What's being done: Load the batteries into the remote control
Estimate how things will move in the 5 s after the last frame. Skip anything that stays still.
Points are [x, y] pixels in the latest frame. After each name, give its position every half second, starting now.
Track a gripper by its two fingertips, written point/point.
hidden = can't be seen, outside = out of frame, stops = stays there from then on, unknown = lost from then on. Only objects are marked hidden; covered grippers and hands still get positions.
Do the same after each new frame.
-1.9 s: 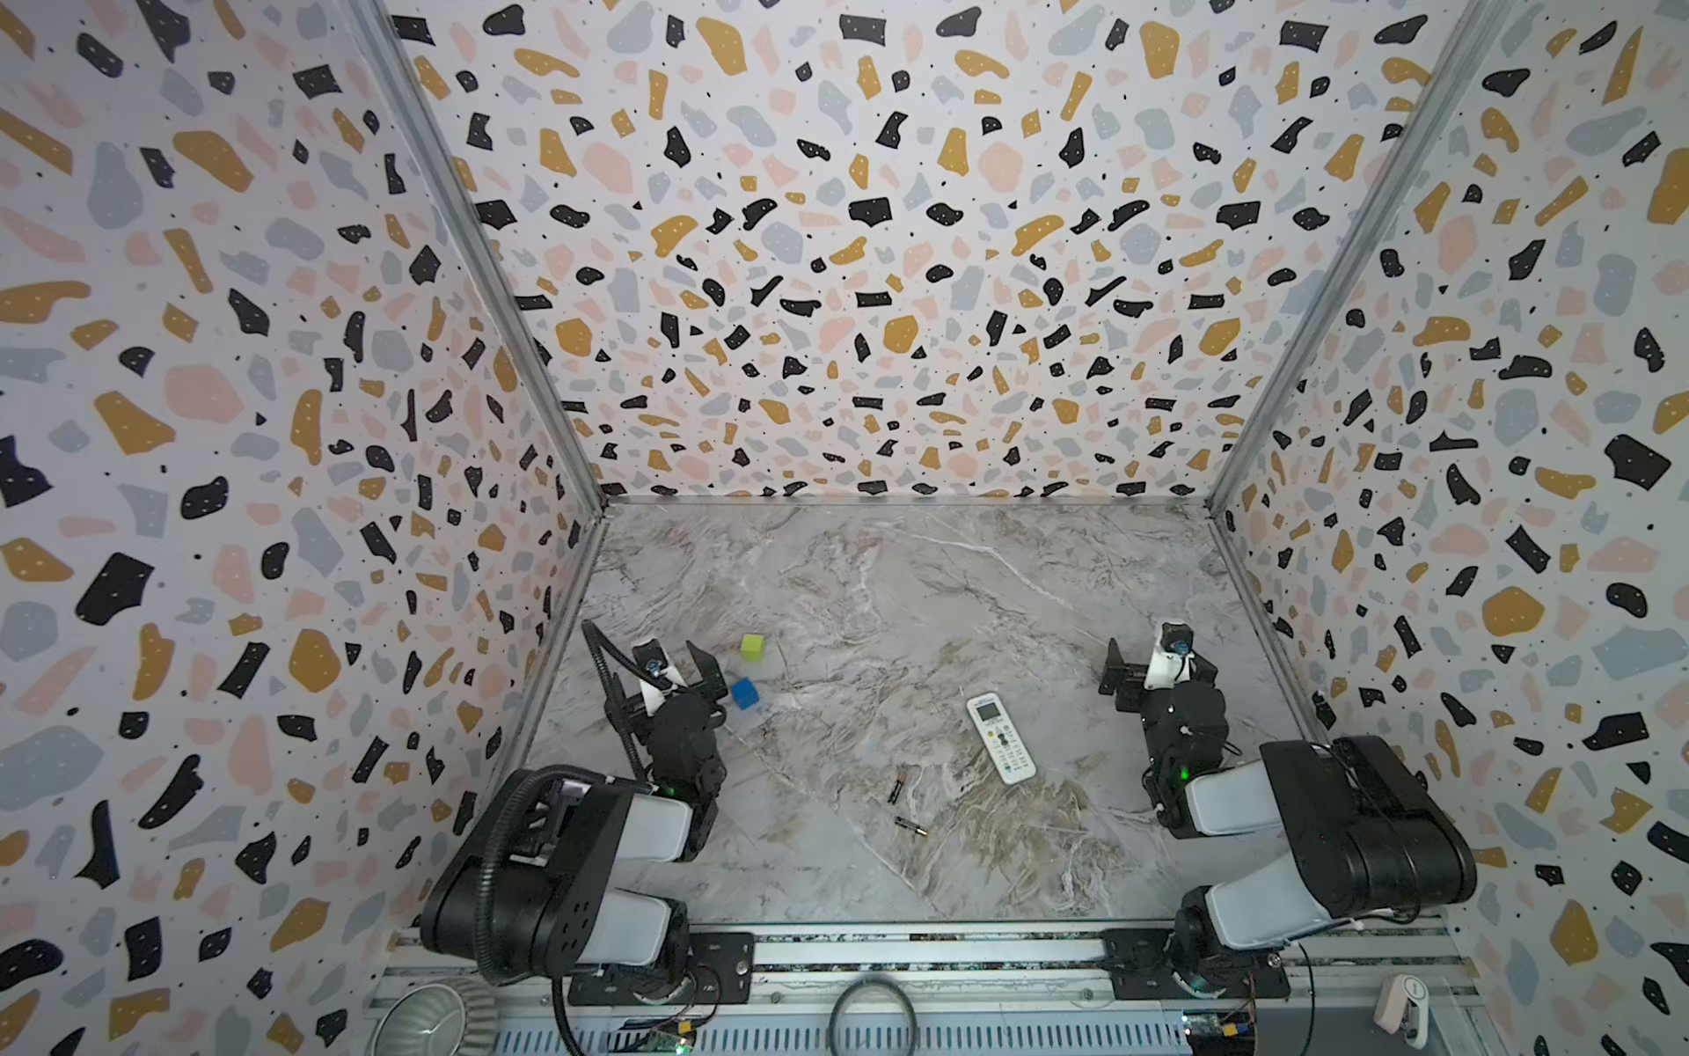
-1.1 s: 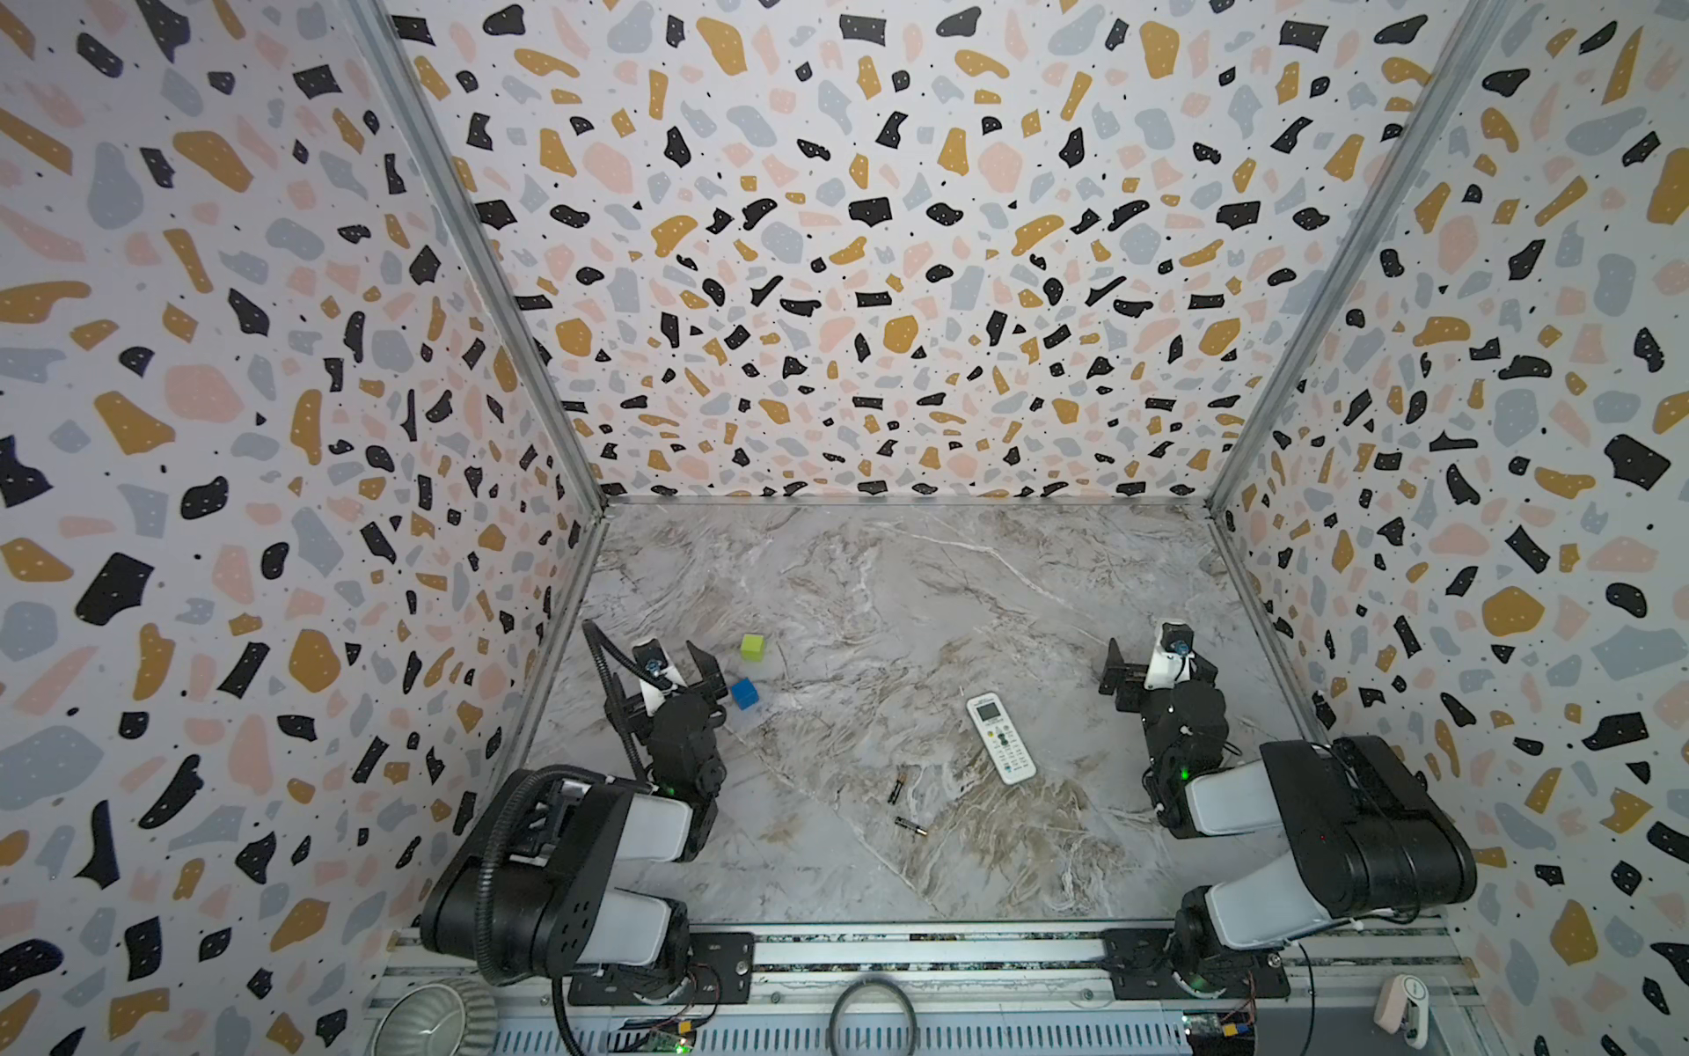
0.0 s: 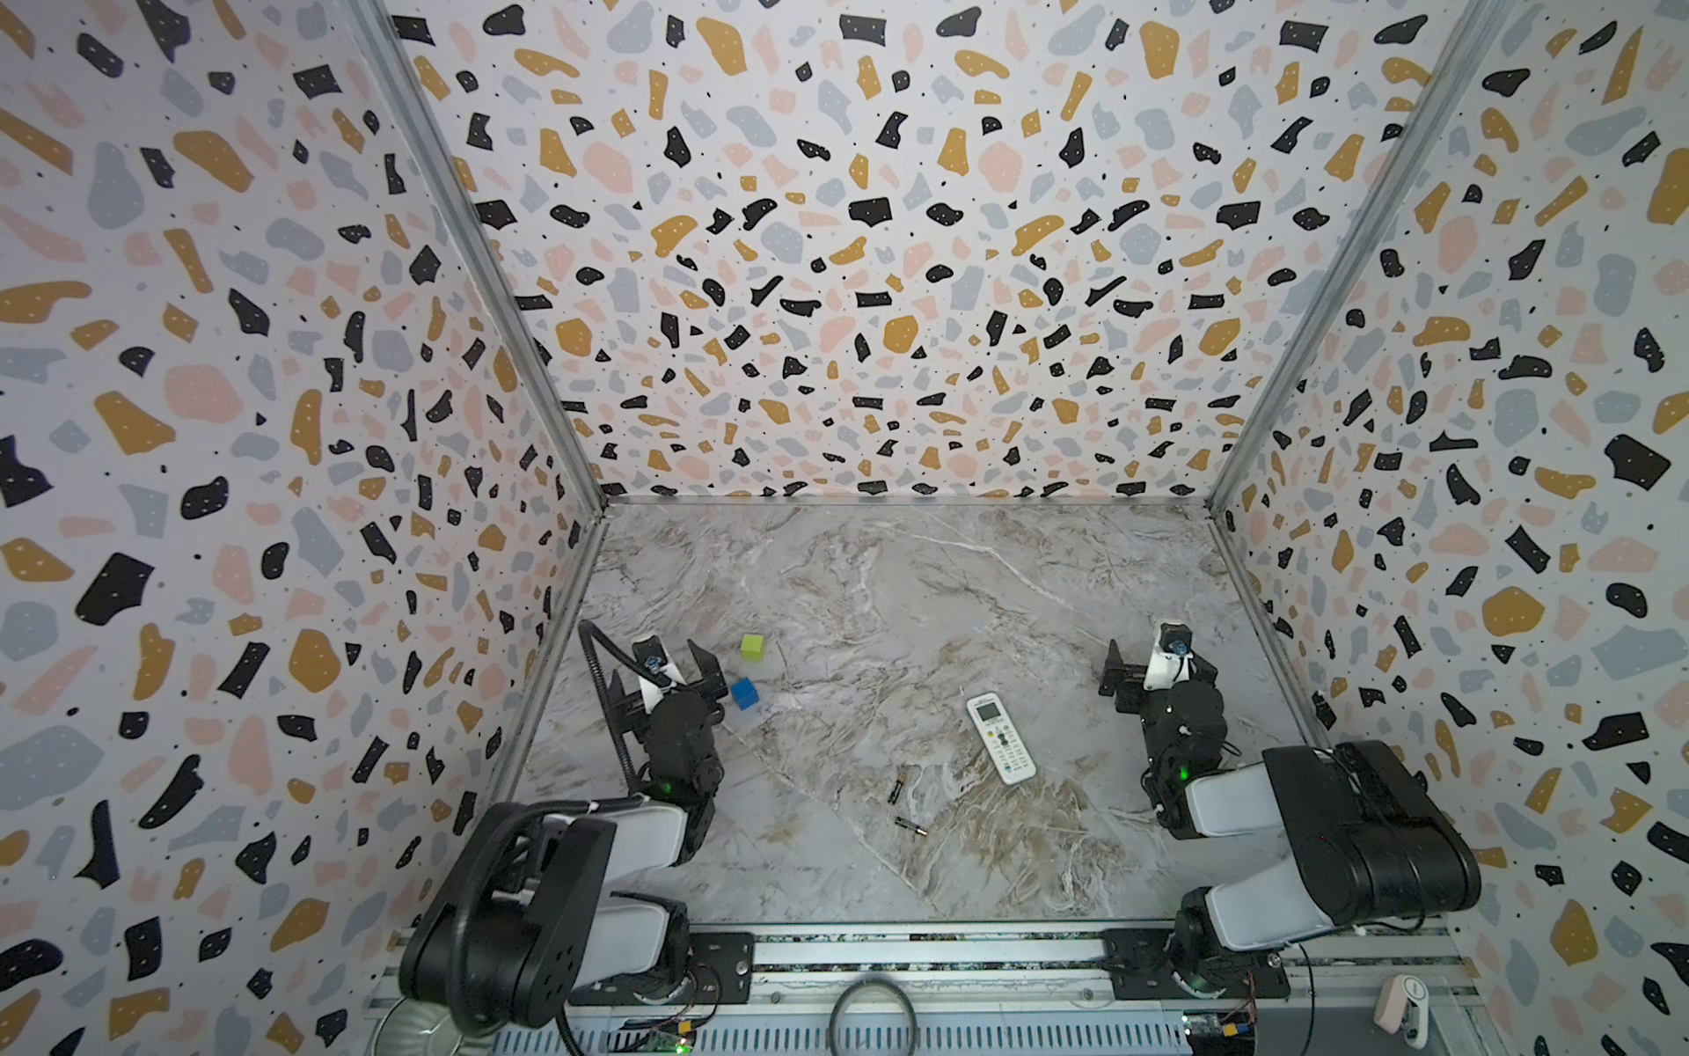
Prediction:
white remote control: [1000, 737] [1000, 737] [1000, 737] [1000, 737] [999, 737] [996, 739] [981, 726] [964, 710] [950, 697] stops
robot's left gripper: [617, 668]/[685, 640] [637, 621]/[707, 593] [799, 651]/[858, 653] [864, 675]/[921, 687] [870, 667]/[927, 680] [868, 663]/[925, 677] [898, 662]/[945, 686] [920, 652]/[955, 693] [934, 662]/[957, 705] [944, 674]/[960, 709] [946, 676]/[959, 706]
robot's right gripper: [1114, 643]/[1182, 647] [1068, 609]/[1140, 606] [972, 733]/[1025, 706] [975, 758]/[1023, 735] [980, 759]/[1018, 742] [984, 760]/[1013, 746] [953, 719]/[972, 699] [949, 734]/[952, 702] stops

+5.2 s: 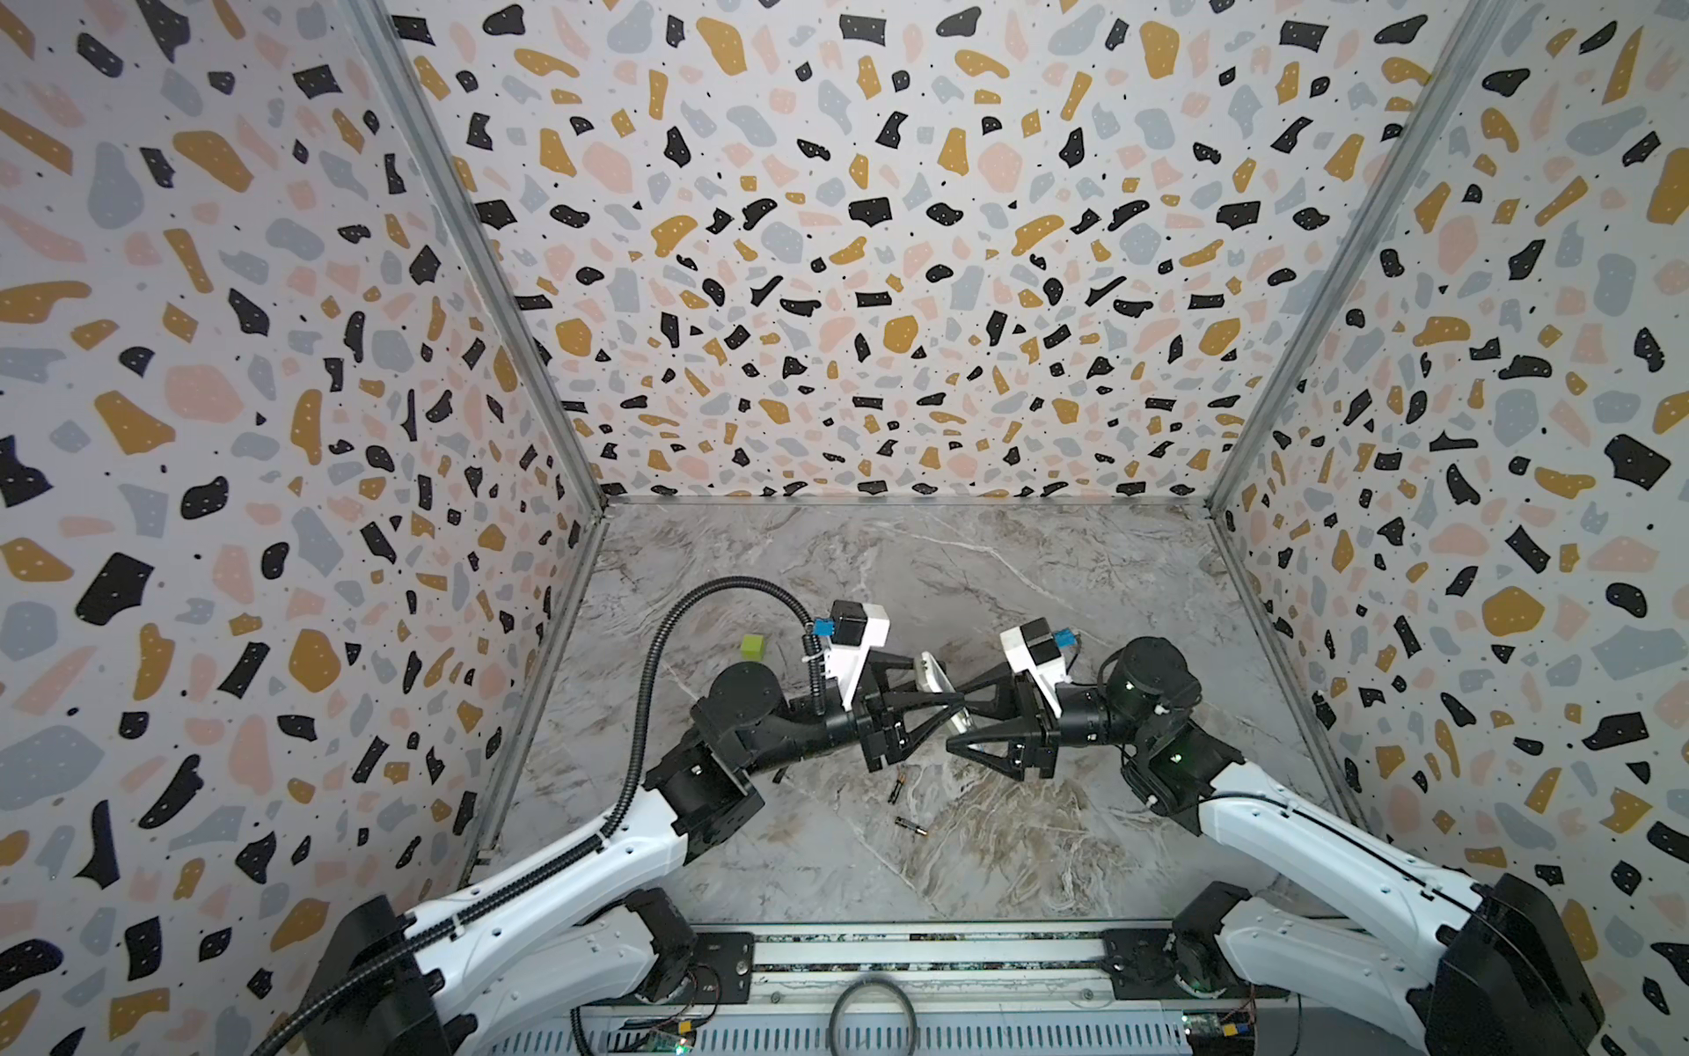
white remote control: [942, 694] [942, 652] [934, 655] [933, 655] [940, 652] [962, 645] [955, 676] [953, 685] [953, 686] [943, 693] [919, 696]
white battery cover: hidden [963, 681] [953, 681] [951, 681] [957, 678] [975, 672] [969, 700] [966, 709] [966, 710] [956, 718] [930, 723]
robot's left gripper: [945, 669]/[960, 696] [924, 619]/[948, 628] [908, 622]/[934, 621] [908, 624]/[934, 622] [908, 625]/[934, 622] [895, 614]/[945, 628] [912, 630]/[953, 669] [939, 646]/[959, 681] [950, 654]/[960, 674] [955, 667]/[961, 680] [939, 666]/[947, 675]
robot's right gripper: [947, 741]/[941, 699] [929, 724]/[947, 672] [930, 693]/[954, 657] [926, 684]/[944, 660] [928, 682]/[939, 667] [948, 675]/[957, 662] [952, 722]/[953, 705] [953, 732]/[951, 714] [952, 733]/[950, 716] [953, 743]/[949, 718] [944, 760]/[954, 702]

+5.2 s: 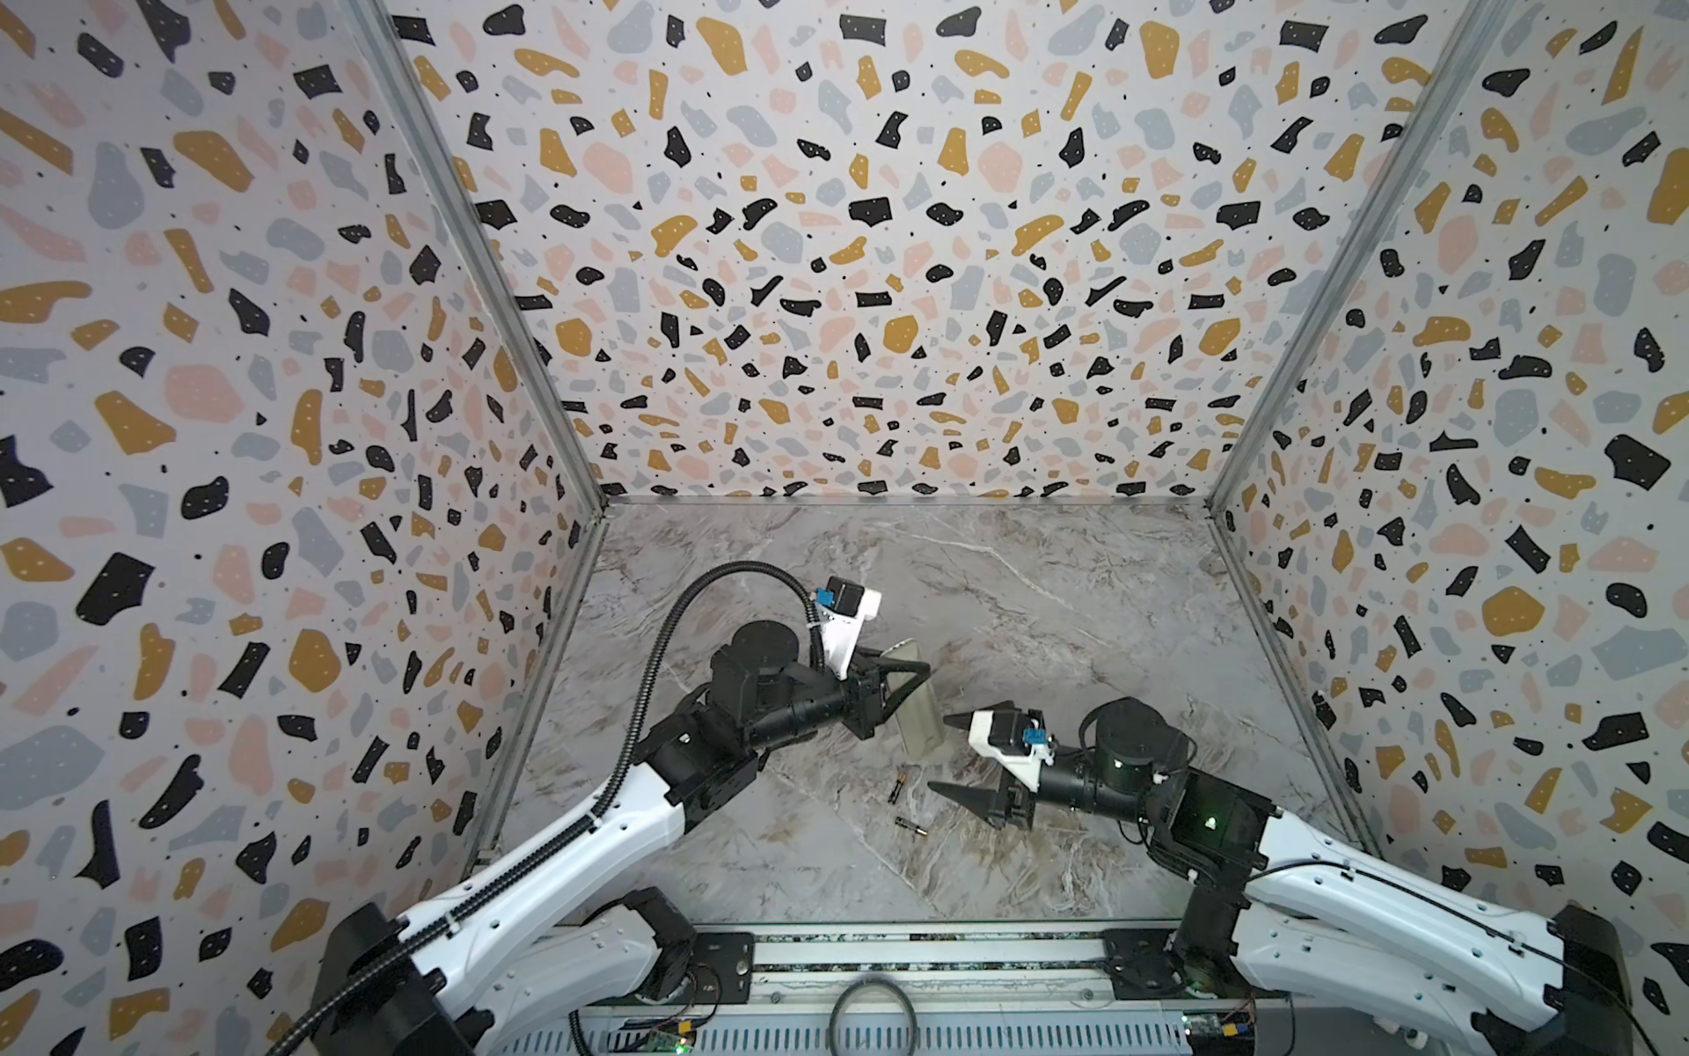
white remote control: [908, 697] [899, 756] [897, 781] stops
white battery cover: [918, 726] [905, 783] [903, 808] stops
robot's left gripper: [916, 662]/[925, 667] [903, 708]/[911, 710] [907, 735]/[914, 737] stops
robot's right gripper: [929, 784]/[943, 724] [914, 807]/[921, 757] [912, 802]/[917, 757] [907, 817]/[909, 772] stops

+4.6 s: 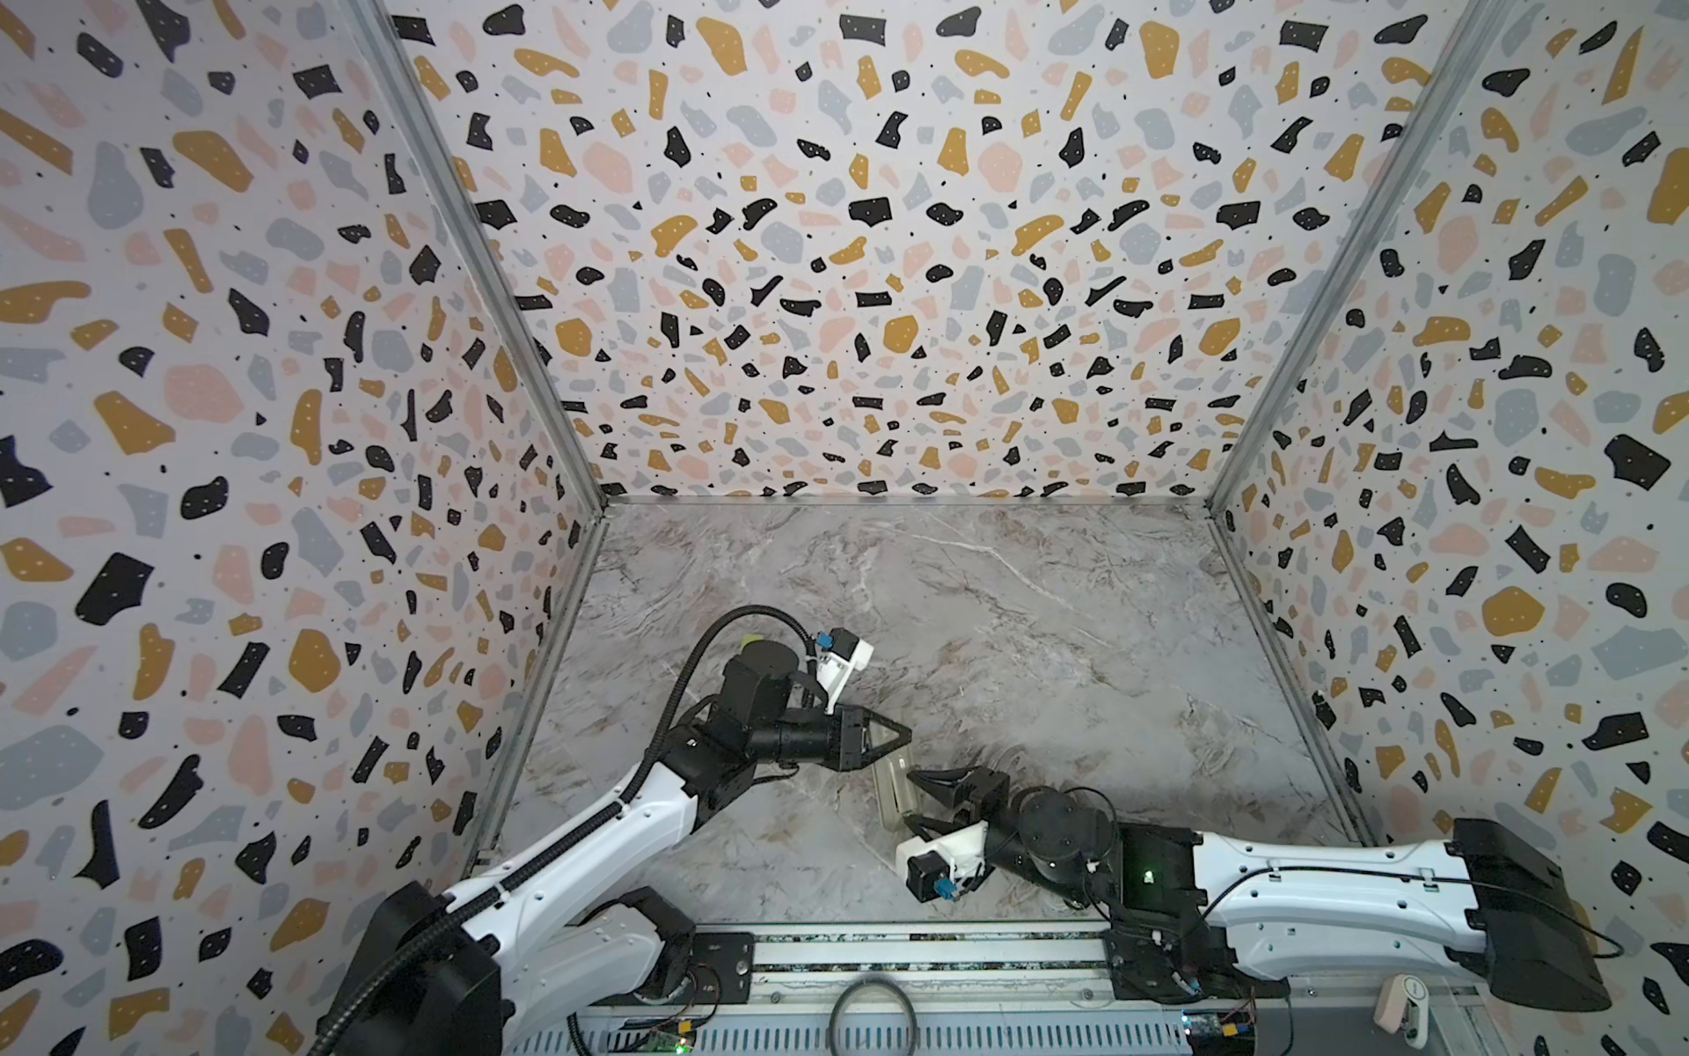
white remote control: [892, 781] [889, 781] [889, 781] [889, 779] [888, 776] [882, 753] [882, 722] [889, 712] stops
white battery cover: [897, 808] [897, 808] [897, 808] [895, 806] [895, 802] [892, 779] [896, 747] [905, 736] stops
robot's left gripper: [902, 734]/[909, 735] [900, 734]/[907, 735] [899, 732]/[906, 733] [898, 732]/[905, 733] [896, 729]/[903, 730] [885, 713]/[893, 714] [871, 668]/[880, 666] [873, 667]/[883, 665] stops
robot's right gripper: [909, 813]/[912, 772] [909, 813]/[912, 771] [908, 812]/[911, 770] [905, 813]/[909, 769] [904, 815]/[909, 766] [910, 806]/[923, 749] [917, 733]/[944, 691] [902, 746]/[924, 713] [900, 748]/[919, 722] stops

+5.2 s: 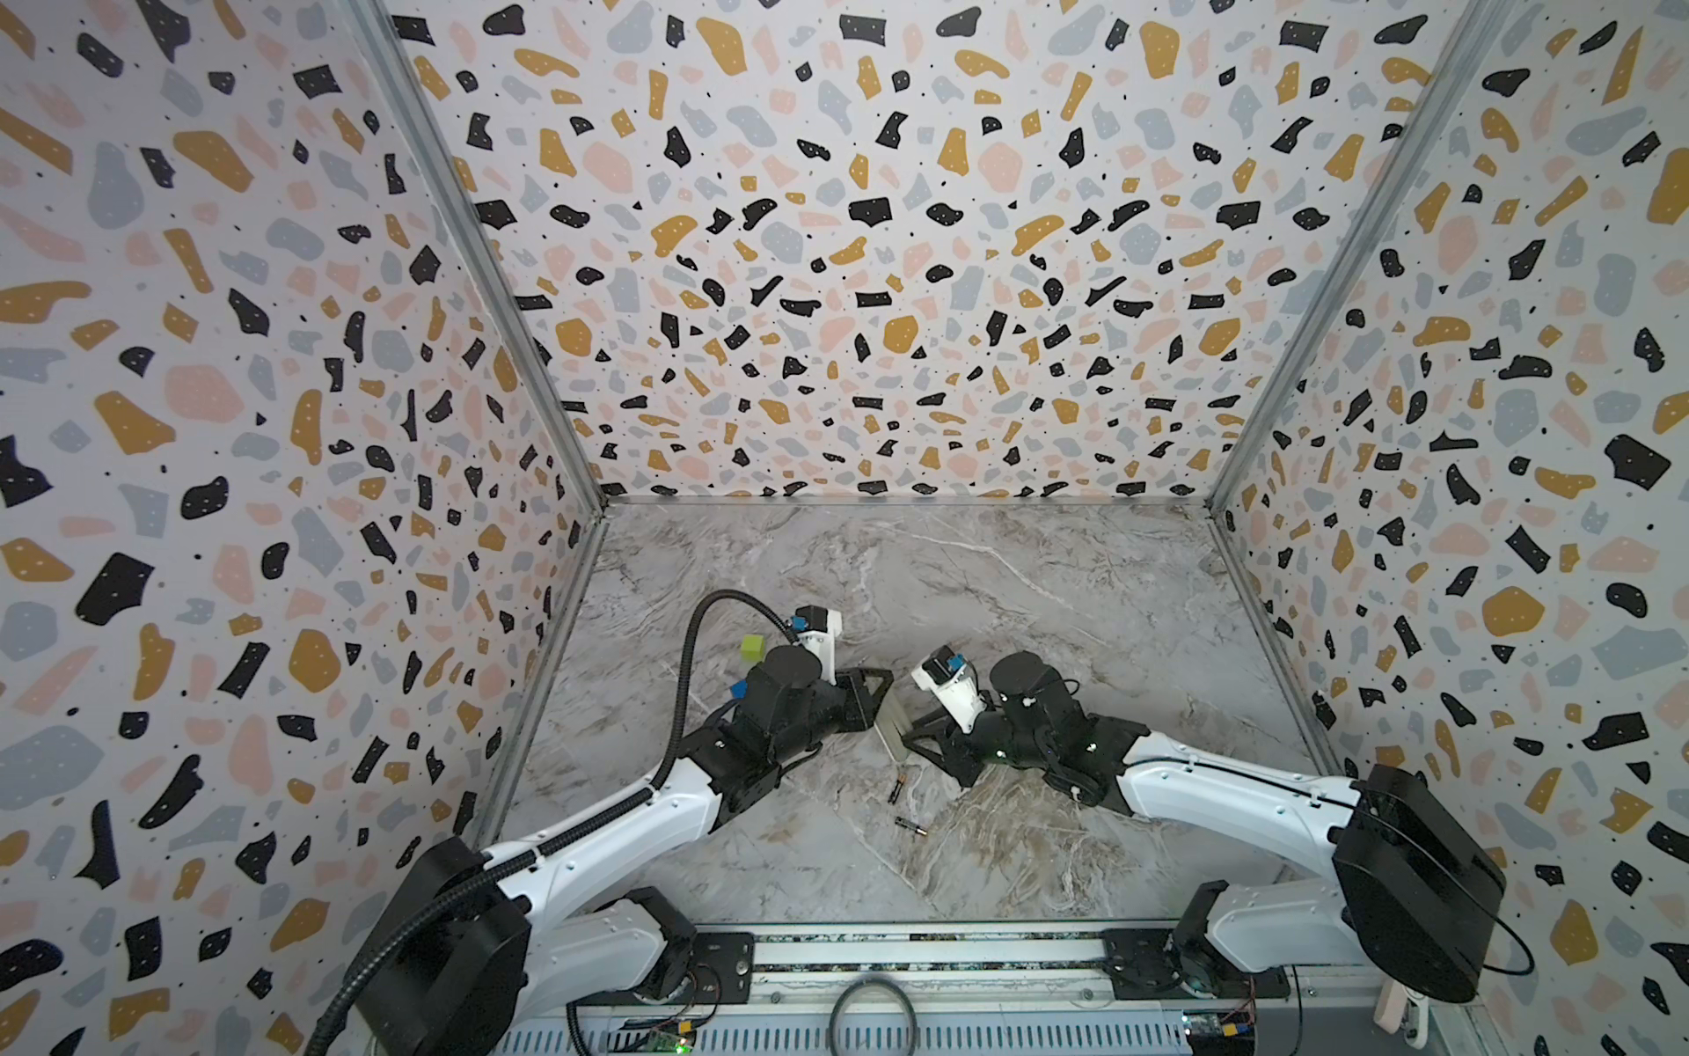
white remote control: [895, 718] [895, 718] [895, 718] [893, 718] [880, 718] [856, 729] [861, 732] [862, 734] [852, 738] [843, 746] [844, 750]
white battery cover: [911, 739] [911, 739] [911, 739] [910, 738] [917, 730] [958, 729] [971, 755] [971, 758] hidden hidden hidden
robot's left gripper: [881, 676]/[891, 674] [881, 676]/[891, 675] [880, 675]/[889, 673] [876, 673]/[886, 671] [862, 673]/[872, 670] [849, 689]/[859, 686] [853, 688]/[863, 687] [853, 691]/[862, 689] [843, 698]/[852, 697] [833, 715]/[841, 714] [835, 714]/[842, 713]
robot's right gripper: [903, 742]/[912, 730] [904, 742]/[912, 731] [905, 740]/[913, 729] [906, 738]/[914, 727] [914, 739]/[923, 729] [952, 729]/[963, 721] [961, 748]/[972, 740] [957, 751]/[981, 734] [930, 785]/[950, 760] [918, 829]/[931, 806] [915, 839]/[924, 821]

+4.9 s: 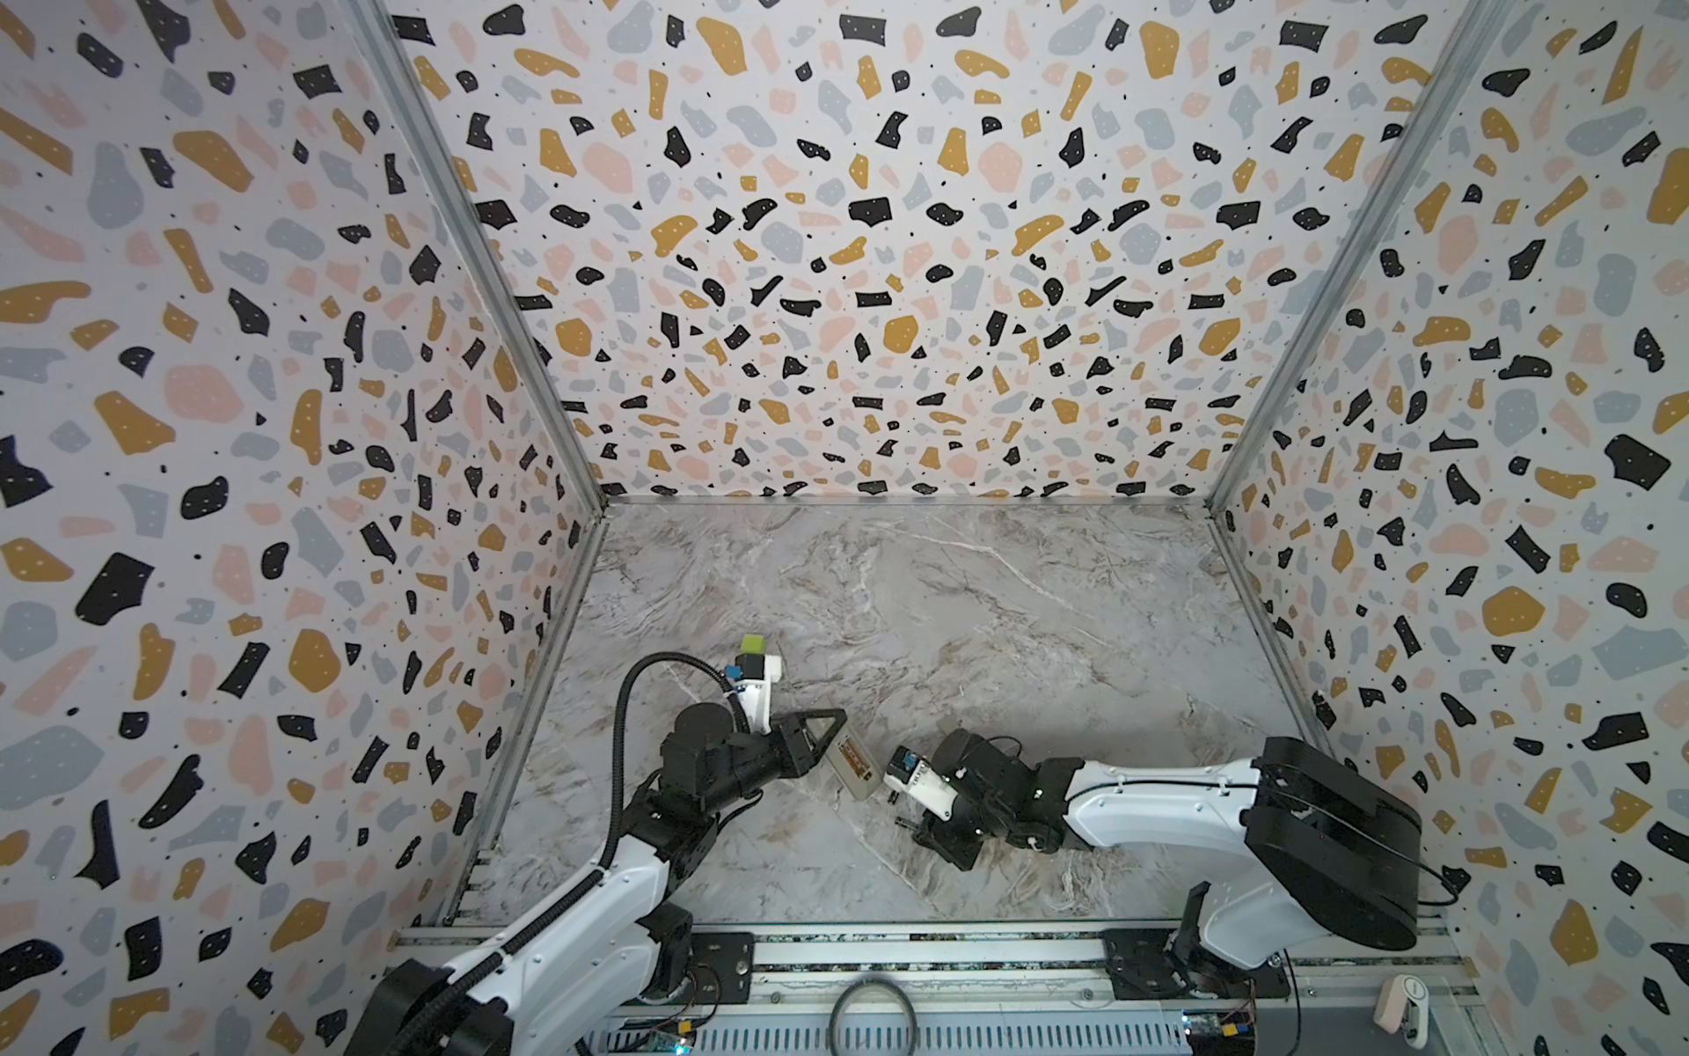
small black battery: [911, 826] [911, 826] [911, 826] [911, 826] [911, 813] [895, 775] [870, 755] [860, 755] stops
robot's right gripper: [916, 840]/[926, 820] [911, 838]/[917, 826] [915, 837]/[919, 826] [918, 837]/[921, 829] [918, 823]/[921, 817] [891, 769]/[894, 762] [873, 763]/[876, 756] [866, 760]/[869, 753] [859, 763]/[863, 755] [853, 769]/[862, 750] [849, 773]/[867, 736]

